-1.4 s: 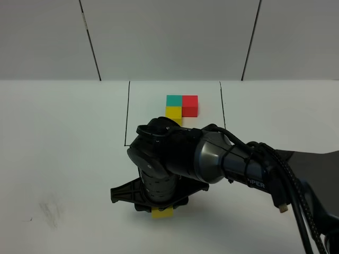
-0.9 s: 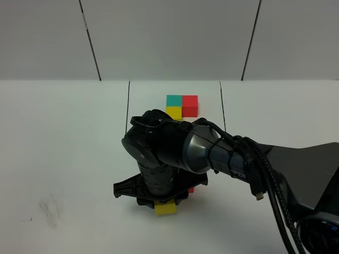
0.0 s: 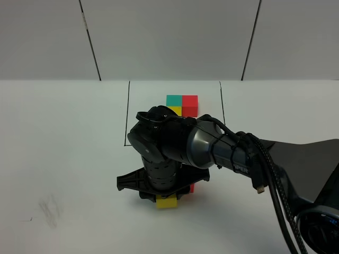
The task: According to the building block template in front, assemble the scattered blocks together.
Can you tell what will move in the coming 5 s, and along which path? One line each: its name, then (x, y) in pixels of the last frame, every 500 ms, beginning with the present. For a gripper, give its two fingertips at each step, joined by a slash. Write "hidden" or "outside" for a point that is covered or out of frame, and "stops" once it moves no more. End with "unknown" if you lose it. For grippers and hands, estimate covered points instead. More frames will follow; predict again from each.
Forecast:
black robot gripper: (155, 201)/(177, 198) (154, 202)/(176, 199) (156, 199)/(179, 197) (157, 201)/(179, 199) (157, 202)/(179, 199) (156, 202)/(178, 199) (154, 201)/(179, 196) (149, 198)/(182, 191) (144, 196)/(186, 185) (172, 161)/(221, 144) (221, 105)/(277, 79)

